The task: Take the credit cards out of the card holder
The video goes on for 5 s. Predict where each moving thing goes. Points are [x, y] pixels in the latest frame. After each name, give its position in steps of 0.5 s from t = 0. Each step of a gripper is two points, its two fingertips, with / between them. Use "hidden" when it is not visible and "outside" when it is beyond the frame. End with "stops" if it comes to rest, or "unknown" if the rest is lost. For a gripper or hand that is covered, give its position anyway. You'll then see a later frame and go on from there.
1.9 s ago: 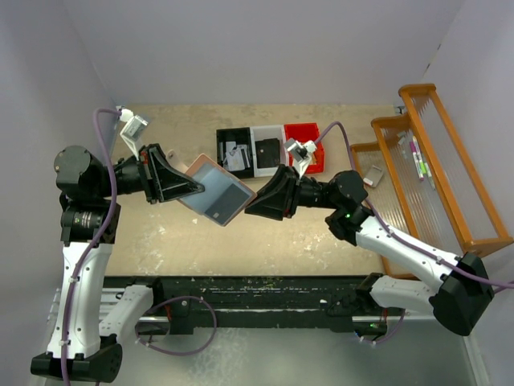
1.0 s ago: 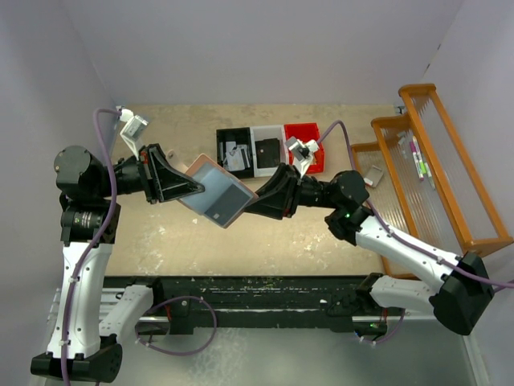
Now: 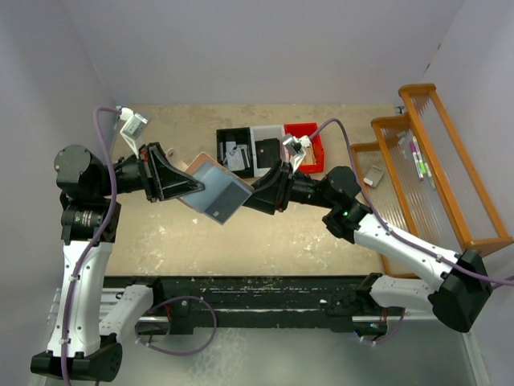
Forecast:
pink card holder with clear blue sleeves: [215, 188] [215, 190] [213, 189] [214, 193] [208, 196] [207, 197] [206, 195] [206, 191] [205, 195] stops
black credit card: [226, 202] [226, 204] [223, 200] [217, 198] [212, 197] [210, 197] [209, 196] [207, 190] [202, 192] [197, 195] [196, 195]
robot's left gripper: [204, 183]/[204, 183] [204, 183]/[204, 183] [204, 183]/[204, 184] [198, 190]/[205, 207] [198, 194]/[207, 216] [200, 193]/[208, 213] [200, 193]/[208, 211] [194, 188]/[203, 202] [187, 182]/[198, 195] [191, 185]/[198, 194] [202, 195]/[206, 205]
robot's right gripper: [238, 201]/[238, 194] [226, 205]/[224, 193] [217, 188]/[217, 187] [218, 182]/[220, 182] [216, 192]/[218, 191] [216, 191]/[219, 190] [214, 189]/[217, 189] [214, 185]/[217, 185] [213, 190]/[216, 189] [215, 199]/[217, 198] [214, 197]/[216, 196]

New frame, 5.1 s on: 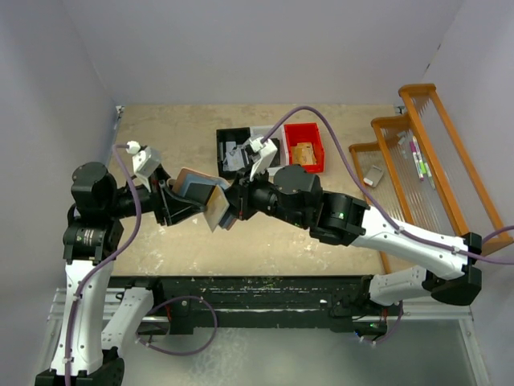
pink card holder with clear blue sleeves: [205, 198] [208, 203] [212, 189] [209, 184] [211, 187] [216, 199] [219, 207] [218, 199] [214, 184] [212, 184] [210, 185]
black credit card: [197, 195] [200, 199] [198, 190] [198, 186] [199, 189] [202, 199] [203, 206] [203, 200] [203, 186] stops
gold credit card: [216, 207] [221, 211] [223, 197] [222, 192] [224, 195] [227, 207] [229, 216] [229, 207] [227, 190] stops
robot's left gripper: [202, 195]/[206, 205] [204, 200]/[205, 205] [203, 193]/[204, 194] [198, 185]/[199, 186] [205, 192]/[205, 193] [205, 202]/[205, 204] [206, 201]/[205, 210] [206, 202]/[206, 202] [206, 184]/[206, 184] stops
robot's right gripper: [214, 197]/[216, 195] [217, 199]/[219, 198] [226, 193]/[236, 183] [239, 172]/[257, 158] [215, 183]/[222, 162] [207, 186]/[207, 185] [208, 193]/[208, 192] [211, 186]/[217, 174] [238, 171]/[242, 162] [211, 197]/[215, 192] [207, 198]/[207, 197]

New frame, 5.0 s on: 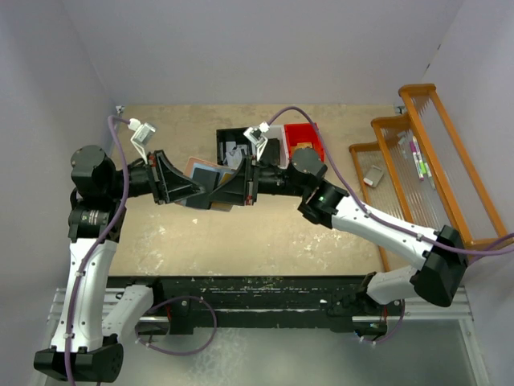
pink card holder with clear blue sleeves: [210, 185] [210, 190] [210, 194] [212, 197] [212, 197] [211, 194] [211, 194] [209, 193] [209, 194] [208, 194] [206, 186]
black credit card: [202, 188] [202, 192] [203, 195] [203, 197] [204, 198] [204, 195] [203, 194] [207, 197] [209, 199] [225, 201] [253, 182]
gold credit card: [225, 191] [225, 198] [225, 203] [226, 205] [227, 206] [225, 203] [224, 204] [223, 205] [222, 206] [221, 206] [218, 195]
robot's left gripper: [206, 187]/[206, 188] [207, 193]/[206, 195] [206, 196]/[206, 197] [206, 197]/[206, 198] [207, 198]/[207, 199] [207, 195]/[207, 196] [207, 194]/[206, 197] [206, 194]/[205, 195] [206, 195]/[206, 196] [206, 196]/[206, 196] [205, 189]/[205, 189]
robot's right gripper: [207, 198]/[208, 197] [208, 201]/[208, 201] [213, 201]/[213, 199] [212, 200]/[212, 200] [222, 202]/[221, 202] [215, 200]/[214, 198] [212, 196]/[212, 196] [217, 201]/[217, 201] [220, 203]/[218, 200] [223, 197]/[223, 197] [257, 179]/[257, 178]

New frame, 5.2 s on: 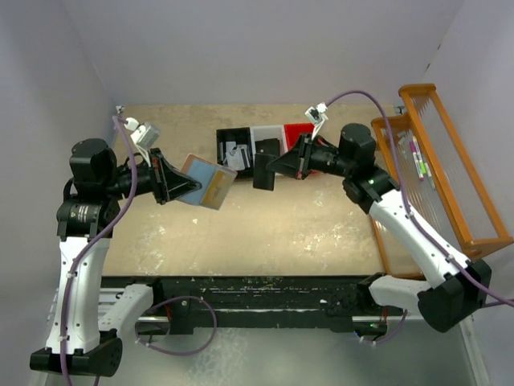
pink card holder with clear blue sleeves: [206, 182] [205, 189] [210, 198] [210, 203] [210, 204] [210, 208] [211, 211] [212, 209] [208, 195] [205, 205] [204, 210]
black credit card: [264, 171] [267, 158] [269, 153] [268, 153] [268, 153] hidden [267, 153] stops
gold credit card: [216, 189] [215, 196] [222, 206] [221, 212] [221, 213] [222, 217] [222, 221] [222, 221] [213, 212] [210, 221] [207, 226]
robot's left gripper: [201, 182]/[201, 183] [200, 194]/[201, 194] [203, 198]/[203, 199] [202, 204]/[202, 204] [202, 204]/[202, 204] [203, 207]/[203, 208] [204, 213]/[204, 213] [204, 209]/[203, 228] [203, 202]/[204, 214] [204, 201]/[205, 201] [204, 206]/[204, 206]
robot's right gripper: [266, 166]/[267, 166] [268, 149]/[268, 149] [268, 150]/[268, 150] [262, 147]/[269, 146] [259, 124]/[281, 121] [225, 184]/[224, 159] [205, 209]/[203, 199] [207, 195]/[207, 195] [216, 176]/[216, 176] [217, 189]/[217, 189] [208, 205]/[207, 193]

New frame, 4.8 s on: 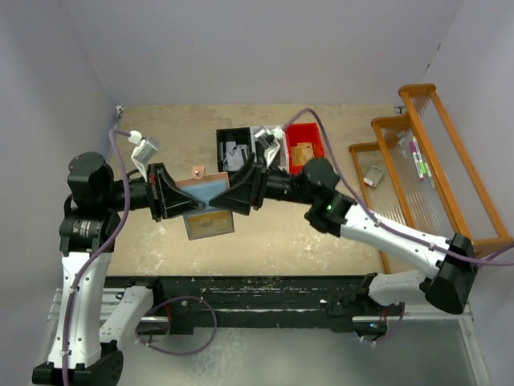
pink card holder with clear blue sleeves: [205, 206] [204, 215] [208, 196] [211, 177] [214, 176] [216, 182] [217, 189] [222, 187] [222, 189] stops
gold credit card: [209, 222] [205, 230] [203, 211] [202, 192] [202, 189] [203, 192] [206, 196] [210, 192] stops
robot's left gripper: [205, 202]/[205, 202] [203, 211]/[203, 211] [202, 201]/[204, 224] [204, 191]/[204, 209] [204, 188]/[204, 190] [205, 189]/[206, 190] [206, 197]/[206, 198] [206, 199]/[207, 208] [207, 195]/[206, 200] stops
robot's right gripper: [210, 201]/[211, 191] [210, 211]/[209, 202] [213, 190]/[214, 190] [226, 172]/[226, 172] [224, 179]/[224, 179] [223, 181]/[226, 170] [216, 192]/[217, 189] [228, 188]/[228, 187] [227, 190]/[227, 190] [227, 196]/[227, 195] [242, 178]/[248, 172]

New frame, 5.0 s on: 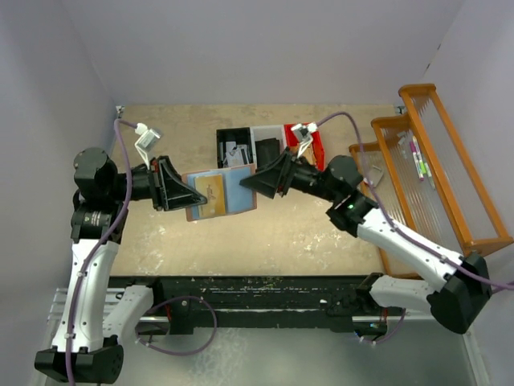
pink card holder with clear blue sleeves: [220, 192] [218, 186] [218, 190] [218, 191] [216, 195] [213, 198] [210, 200] [210, 195] [210, 192] [217, 196] [219, 198]
robot's right gripper: [241, 181]/[245, 175] [252, 169]/[255, 156] [220, 198]/[223, 191] [219, 200]/[221, 194] [216, 197]/[217, 195] [215, 202]/[216, 201] [219, 212]/[219, 211] [219, 209]/[218, 205] [214, 199]/[214, 199] [220, 201]/[220, 201] [226, 203]/[226, 202]

